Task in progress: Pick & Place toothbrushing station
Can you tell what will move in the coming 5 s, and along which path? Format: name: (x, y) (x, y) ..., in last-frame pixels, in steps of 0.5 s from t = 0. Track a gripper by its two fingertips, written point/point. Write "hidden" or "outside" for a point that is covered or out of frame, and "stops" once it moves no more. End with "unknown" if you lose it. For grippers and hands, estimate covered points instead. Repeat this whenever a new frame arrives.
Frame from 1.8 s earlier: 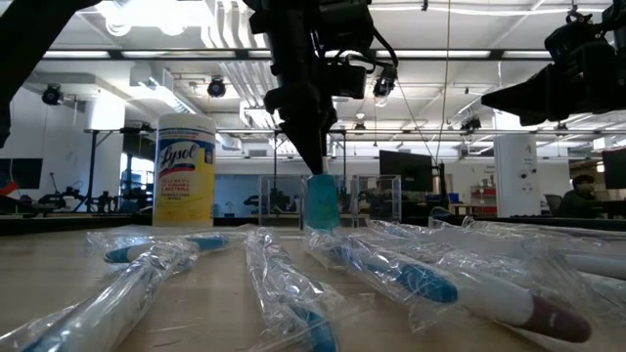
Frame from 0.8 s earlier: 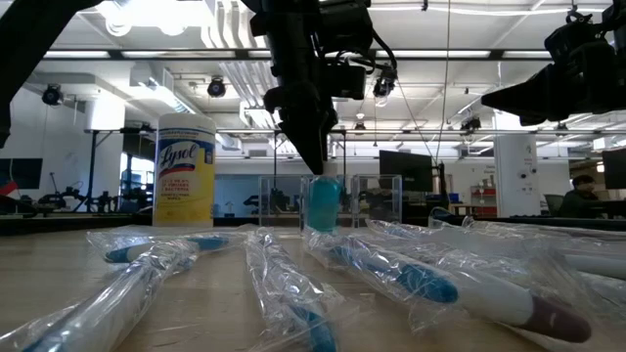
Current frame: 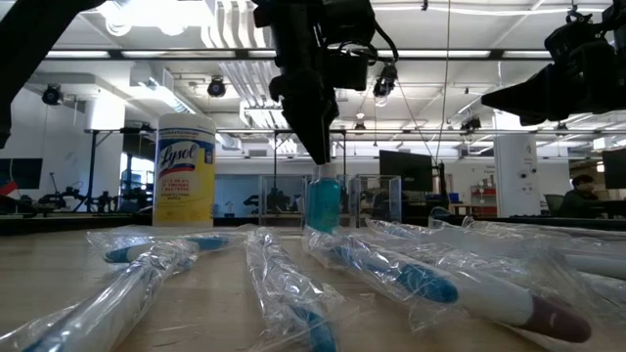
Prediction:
robot's left gripper: (321, 160)/(317, 161) (308, 103)/(305, 99) (249, 17)/(248, 16) (184, 36)/(184, 36) (169, 81)/(169, 81) (167, 89)/(167, 89) (166, 99)/(165, 99) (166, 99)/(165, 98) (162, 113)/(162, 112) stops
robot's right gripper: (481, 100)/(481, 100) (481, 100)/(481, 100) (481, 100)/(481, 101) (481, 101)/(481, 101) (481, 100)/(481, 101) (481, 90)/(481, 90) (491, 53)/(491, 53) (551, 11)/(540, 25) outside outside outside

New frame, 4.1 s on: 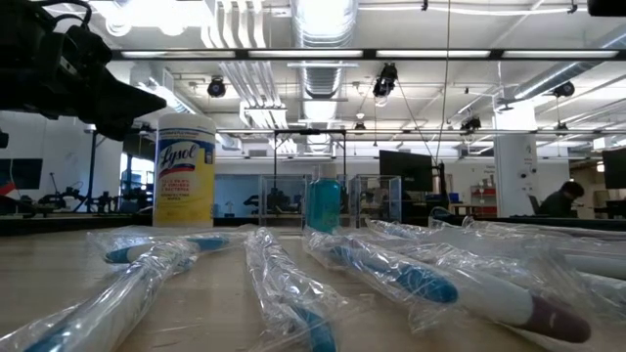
robot's left gripper: (162, 113)/(162, 112) (162, 113)/(162, 112) (162, 113)/(162, 113) (162, 114)/(162, 113) (162, 115)/(161, 114) (162, 115)/(162, 114) (162, 114)/(162, 114) (161, 114)/(161, 113) (156, 93)/(156, 93) (171, 28)/(170, 27) (168, 49)/(168, 49)
robot's right gripper: outside outside outside outside outside outside outside (500, 27)/(500, 27) outside outside (528, 5)/(527, 6)

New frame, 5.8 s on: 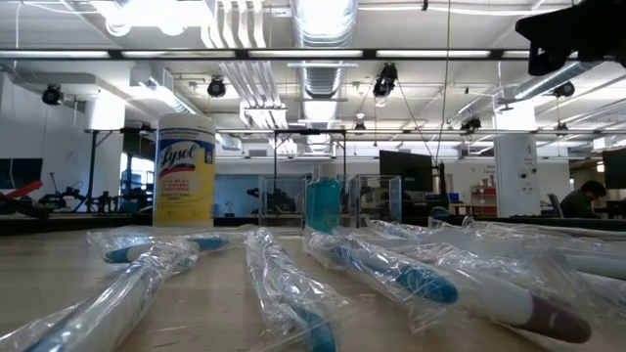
blue mouthwash bottle: hidden hidden hidden hidden hidden hidden hidden (36, 66) (130, 14) (100, 33) (111, 71)
robot's left gripper: outside outside (18, 53)/outside outside outside outside outside outside outside (84, 27)/(68, 10) (107, 53)/(95, 40)

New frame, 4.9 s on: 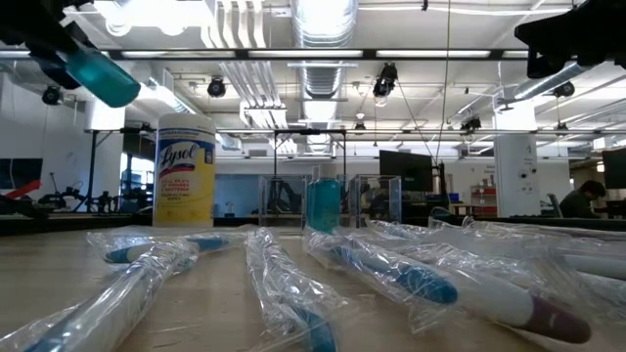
blue mouthwash bottle: (98, 73) (164, 61) (268, 78) (334, 110) (338, 132) (346, 128) (334, 160) (333, 175) (332, 189) (336, 193) (341, 197)
robot's left gripper: (97, 61)/(85, 49) (167, 46)/(159, 39) (273, 58)/(268, 53) (326, 95)/(317, 97) (332, 114)/(322, 117) (340, 112)/(328, 116) (332, 139)/(319, 142) (332, 154)/(319, 157) (334, 165)/(321, 168) (338, 164)/(323, 169) (344, 144)/(328, 150)

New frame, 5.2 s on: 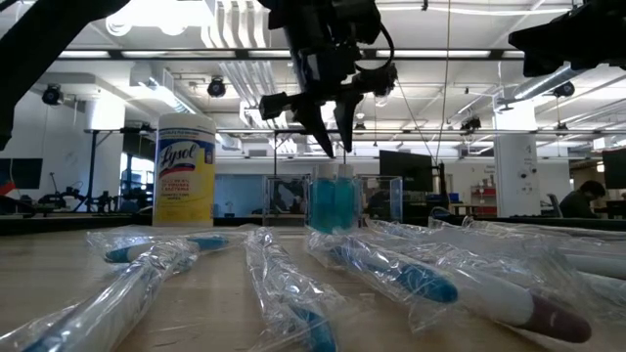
robot's left gripper: (341, 149)/(326, 154) (326, 74)/(320, 76) (258, 29)/(258, 28) (202, 76)/(202, 76) (197, 76)/(196, 76) (190, 86)/(189, 86) (189, 86)/(188, 85) (187, 90)/(186, 89) (185, 98)/(184, 97) stops
robot's right gripper: (510, 39)/(510, 39) (511, 38)/(510, 38) (506, 41)/(506, 41) (500, 62)/(500, 63) outside outside outside outside outside outside outside

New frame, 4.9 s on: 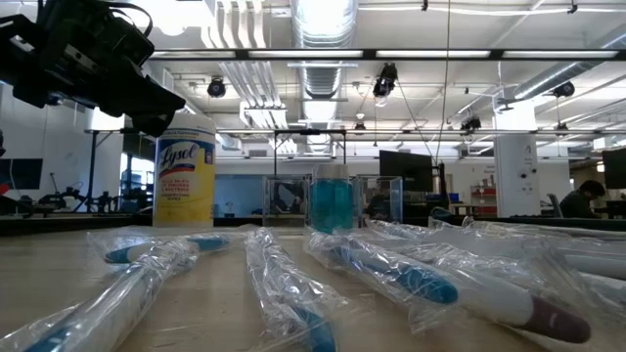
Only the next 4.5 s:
blue mouthwash bottle: hidden hidden hidden hidden (302, 42) (311, 62) (311, 73) (306, 65) (306, 66) (307, 71)
robot's left gripper: (183, 96)/(182, 95) (184, 96)/(182, 95) (188, 79)/(187, 78) (185, 54)/(183, 53) (184, 41)/(181, 38) (228, 42)/(219, 31) (276, 31)/(267, 18) (292, 33)/(286, 16) (307, 40)/(295, 27) (314, 39)/(299, 28)
robot's right gripper: outside outside outside outside/(329, 2) (296, 59)/(297, 64) (309, 86)/(306, 88) (304, 73)/(301, 76) (298, 62)/(296, 66) (301, 72)/(298, 74) (302, 75)/(299, 78)

